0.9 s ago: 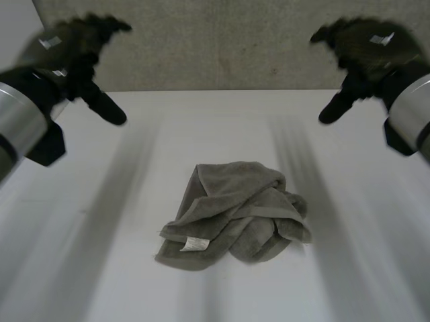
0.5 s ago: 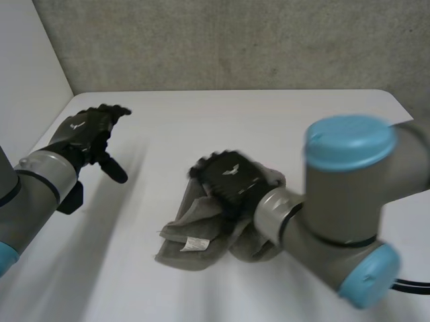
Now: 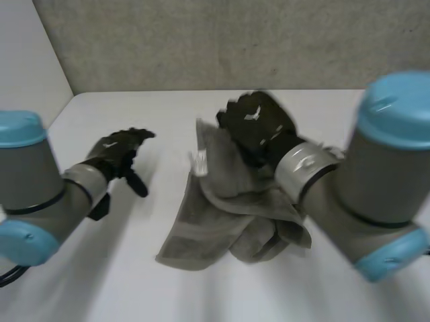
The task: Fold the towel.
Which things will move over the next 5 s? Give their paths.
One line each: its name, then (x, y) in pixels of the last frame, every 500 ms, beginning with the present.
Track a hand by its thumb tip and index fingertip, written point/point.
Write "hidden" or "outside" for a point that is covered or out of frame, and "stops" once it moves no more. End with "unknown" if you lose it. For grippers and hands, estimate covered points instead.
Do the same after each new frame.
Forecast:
gray towel: (234, 205) (250, 189) (255, 177) (243, 171) (231, 165) (227, 167) (225, 170) (195, 166) (210, 170) (216, 163) (217, 153)
left hand: (144, 194)/(153, 135) (161, 166)/(169, 131) (169, 152)/(176, 131) (162, 158)/(170, 139) (155, 165)/(164, 146) (151, 166)/(160, 148) (148, 166)/(157, 148) (118, 171)/(130, 153) (118, 163)/(128, 145) (120, 169)/(130, 148) (121, 179)/(130, 156)
right hand: (248, 160)/(222, 125) (303, 106)/(284, 71) (334, 94)/(319, 56) (326, 145)/(311, 99) (319, 196)/(304, 142) (309, 209)/(299, 168) (298, 213)/(296, 190) (336, 142)/(326, 127) (324, 137)/(311, 124) (325, 151)/(314, 138) (333, 165)/(325, 152)

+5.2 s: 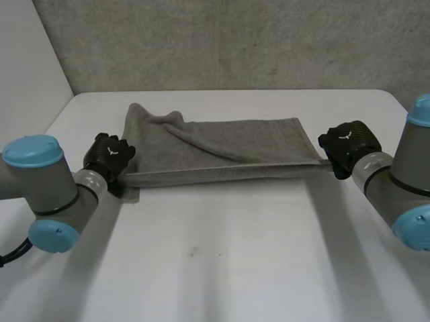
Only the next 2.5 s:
gray towel: (217, 149) (218, 164) (219, 180) (221, 184) (226, 173) (230, 161)
left hand: (121, 182)/(130, 158) (117, 184)/(127, 165) (112, 186)/(123, 171) (111, 188)/(124, 175) (115, 191)/(130, 176) (119, 195)/(135, 177)
right hand: (337, 171)/(329, 157) (340, 180)/(328, 164) (344, 188)/(327, 171) (349, 192)/(331, 175) (357, 188)/(343, 173) (365, 184)/(355, 171)

